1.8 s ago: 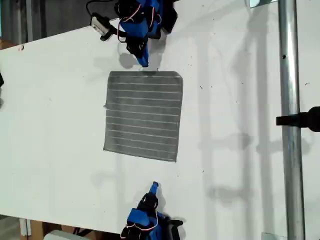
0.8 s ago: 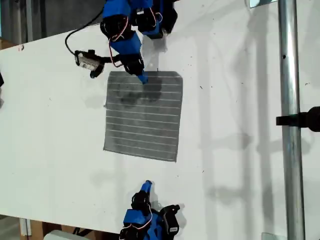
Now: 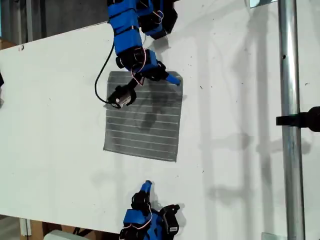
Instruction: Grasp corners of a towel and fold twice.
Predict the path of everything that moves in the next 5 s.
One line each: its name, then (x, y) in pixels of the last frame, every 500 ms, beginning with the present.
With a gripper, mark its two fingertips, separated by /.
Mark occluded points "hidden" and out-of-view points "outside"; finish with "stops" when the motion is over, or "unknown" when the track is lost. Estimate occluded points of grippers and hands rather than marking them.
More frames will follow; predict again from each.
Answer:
robot's left gripper: (149, 180)/(149, 180) (149, 180)/(149, 180) (148, 180)/(148, 180) (146, 173)/(145, 174) (151, 155)/(140, 160) (157, 149)/(143, 156) (171, 148)/(158, 156) (162, 150)/(161, 151) (151, 150)/(149, 152) (149, 153)/(142, 159) (163, 159)/(148, 169)
robot's right gripper: (161, 71)/(146, 59) (169, 76)/(157, 66) (164, 78)/(163, 77) stops

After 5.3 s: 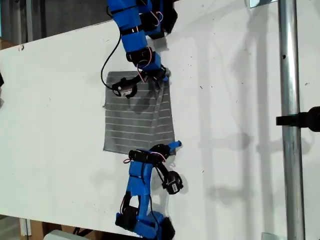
gray striped towel: (139, 113) (138, 112) (138, 112) (152, 108) (146, 107) (139, 104) (132, 100) (133, 102) (135, 103) stops
robot's left gripper: (166, 157)/(153, 167) (165, 153)/(163, 156) (162, 154)/(162, 154) (169, 156)/(169, 157) (152, 152)/(152, 152) (111, 140)/(111, 141) (116, 136)/(115, 136) (129, 144)/(129, 144) (114, 151)/(110, 160) (135, 165)/(130, 170) (154, 172)/(149, 178)
robot's right gripper: (164, 79)/(164, 79) (164, 79)/(164, 79) (167, 78)/(167, 78) (184, 81)/(184, 81) (161, 73)/(160, 73) (127, 65)/(127, 65) (125, 67)/(125, 67) (148, 69)/(148, 69) (138, 62)/(139, 53) (148, 55)/(152, 32) (147, 62)/(152, 41)

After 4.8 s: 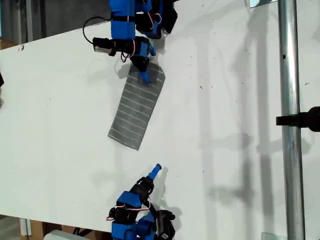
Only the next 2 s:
gray striped towel: (137, 104) (134, 105) (142, 92) (138, 113) (138, 115)
robot's left gripper: (153, 169)/(147, 175) (156, 176)/(151, 181) (157, 180)/(153, 184) (155, 180)/(152, 182) (157, 179)/(155, 181)
robot's right gripper: (152, 57)/(155, 33) (138, 68)/(140, 54) (141, 61)/(141, 61) (128, 111)/(128, 110) (95, 105)/(98, 100)

